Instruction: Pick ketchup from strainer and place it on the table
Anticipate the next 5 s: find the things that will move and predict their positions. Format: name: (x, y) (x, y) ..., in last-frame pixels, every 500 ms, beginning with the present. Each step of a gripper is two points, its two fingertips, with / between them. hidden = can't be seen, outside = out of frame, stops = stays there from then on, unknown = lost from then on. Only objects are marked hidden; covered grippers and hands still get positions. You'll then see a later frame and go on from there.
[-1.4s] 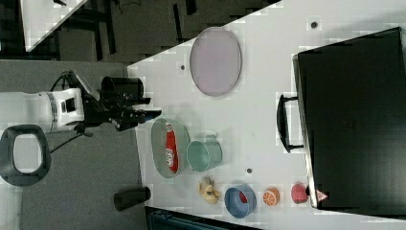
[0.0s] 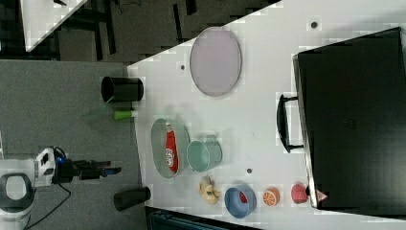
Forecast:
red ketchup bottle: (171, 150) (171, 150) (171, 150) (171, 150) (171, 150) (160, 147) (146, 144) (142, 134) (150, 115) (158, 96) (192, 100)
robot gripper: (121, 170)/(111, 163) (138, 172)/(126, 170) (161, 168)/(150, 167) (171, 165)/(160, 164) (177, 162)/(166, 162) (169, 161)/(158, 160) (158, 160)/(146, 158) (155, 151)/(143, 149) (163, 135)/(151, 130) (171, 118)/(158, 111) (201, 122)/(189, 116)

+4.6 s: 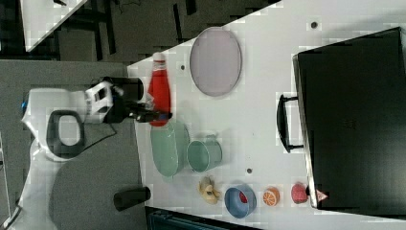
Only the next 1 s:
red ketchup bottle: (159, 93) (196, 101) (233, 109)
robot gripper: (172, 116)/(159, 109) (205, 123)/(193, 117) (238, 130)/(226, 125)

